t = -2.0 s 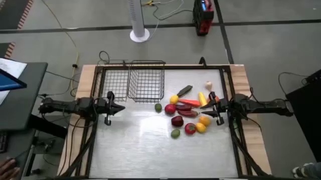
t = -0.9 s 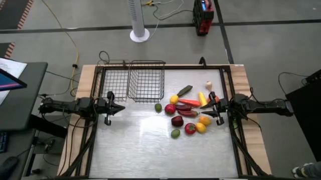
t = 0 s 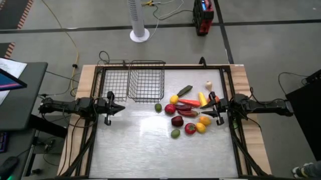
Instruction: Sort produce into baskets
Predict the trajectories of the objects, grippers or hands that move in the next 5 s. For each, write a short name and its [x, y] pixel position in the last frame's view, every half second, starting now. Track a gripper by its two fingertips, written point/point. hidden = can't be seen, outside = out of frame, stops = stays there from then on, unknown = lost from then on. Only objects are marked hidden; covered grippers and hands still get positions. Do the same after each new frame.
robot's left gripper: [125, 109]/[125, 109] [125, 109]/[125, 109] [125, 106]/[125, 106] [125, 107]/[125, 107] [119, 101]/[119, 101] [122, 92]/[122, 92] [140, 97]/[140, 99] [156, 115]/[156, 120] [168, 128]/[169, 136] [174, 129]/[176, 138] [174, 129]/[176, 138]
robot's right gripper: [201, 113]/[200, 108] [201, 113]/[200, 108] [202, 107]/[201, 103] [204, 102]/[203, 98] [202, 104]/[201, 100] [201, 103]/[200, 99] [203, 97]/[203, 93] [211, 84]/[211, 80] [210, 84]/[211, 80] [209, 85]/[209, 81] [207, 86]/[208, 82]

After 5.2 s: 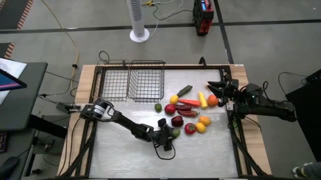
green lime: [176, 133] [173, 124] [156, 97] [153, 88] [150, 80] hidden hidden [146, 87] stops
robot's left gripper: [175, 130]/[177, 137] [172, 121]/[173, 126] [155, 95]/[158, 101] [152, 86]/[155, 91] [147, 79]/[151, 83] [145, 77]/[151, 84] [152, 82]/[157, 91] [153, 117]/[156, 127] [148, 119]/[152, 127] [153, 112]/[159, 119] [157, 110]/[165, 116]

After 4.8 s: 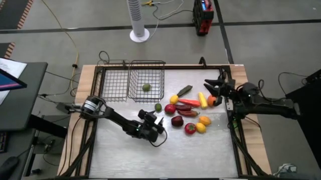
dark red apple: [177, 121] [177, 121] [177, 121] [177, 121] [177, 121] [177, 121] [178, 122] [178, 115] [165, 93] hidden hidden
robot's left gripper: [156, 111]/[163, 117] [157, 109]/[165, 114] [158, 116]/[165, 123] [175, 124]/[177, 134] [181, 118]/[181, 129] [181, 116]/[181, 129] [178, 118]/[178, 128] [178, 109]/[179, 120] [153, 81]/[158, 90] [149, 78]/[156, 88] [161, 95]/[165, 107]
robot's right gripper: [204, 84]/[205, 79] [209, 80]/[210, 75] [209, 80]/[210, 75] [205, 83]/[206, 78] [204, 84]/[205, 79] stops

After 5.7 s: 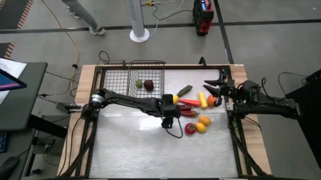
red pomegranate: hidden hidden hidden hidden hidden hidden [149, 83] [147, 93] stops
robot's left gripper: [173, 105]/[173, 116] [172, 103]/[172, 116] [170, 105]/[169, 117] [170, 110]/[168, 119] [174, 105]/[174, 115] [155, 81]/[159, 90] [142, 80]/[146, 90] [145, 77]/[151, 88] [152, 94]/[158, 106] [164, 117]/[169, 129] [184, 123]/[186, 136]
robot's right gripper: [203, 85]/[204, 81] [203, 85]/[204, 81] [203, 86]/[204, 81] [203, 86]/[204, 82] [202, 86]/[204, 82] [202, 89]/[203, 84] [202, 91]/[202, 86] stops

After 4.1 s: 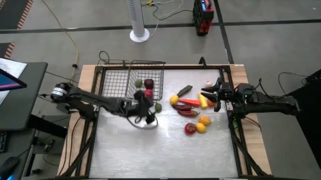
red pomegranate: [148, 94] [147, 94] [146, 94] [144, 94] [143, 94] [143, 94] hidden hidden hidden hidden [140, 94]
red tomato: [190, 129] [190, 129] [190, 129] [190, 130] [190, 131] [185, 122] hidden hidden hidden [154, 95] [154, 95]
robot's left gripper: [153, 99]/[158, 110] [169, 120]/[172, 132] [188, 123]/[189, 137] [193, 123]/[194, 137] [192, 125]/[192, 137] [190, 121]/[190, 131] [165, 90]/[169, 100] [145, 81]/[152, 89] [152, 78]/[158, 89] [164, 91]/[166, 104] [167, 102]/[167, 116]
robot's right gripper: [201, 93]/[201, 89] [201, 93]/[201, 88] [201, 92]/[202, 87] [201, 92]/[202, 88] [201, 92]/[202, 88] [202, 92]/[202, 88] [203, 92]/[203, 88] [203, 92]/[204, 88] [203, 92]/[204, 88] [204, 91]/[204, 87] [199, 99]/[200, 95]

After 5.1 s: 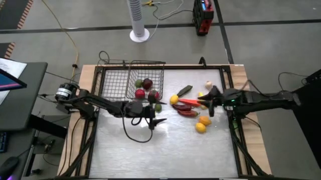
red chili pepper: [188, 114] [188, 114] [188, 114] [189, 114] [185, 115] [175, 117] [169, 117] [168, 116] [168, 116] [169, 125] [170, 130]
robot's left gripper: [167, 104]/[167, 118] [163, 110]/[165, 124] [162, 112]/[163, 126] [160, 111]/[162, 125] [160, 112]/[162, 125] [165, 111]/[166, 125] [166, 112]/[167, 122] [166, 113]/[166, 120] [166, 112]/[166, 118] [165, 111]/[166, 116] [165, 124]/[167, 131]
robot's right gripper: [197, 102]/[198, 99] [192, 113]/[192, 107] [191, 120]/[191, 112] [194, 119]/[194, 111] [193, 116]/[193, 111] [177, 121]/[176, 114] [172, 121]/[171, 114] [171, 121]/[171, 113] [171, 122]/[171, 112] [172, 118]/[172, 107] [180, 113]/[182, 103]

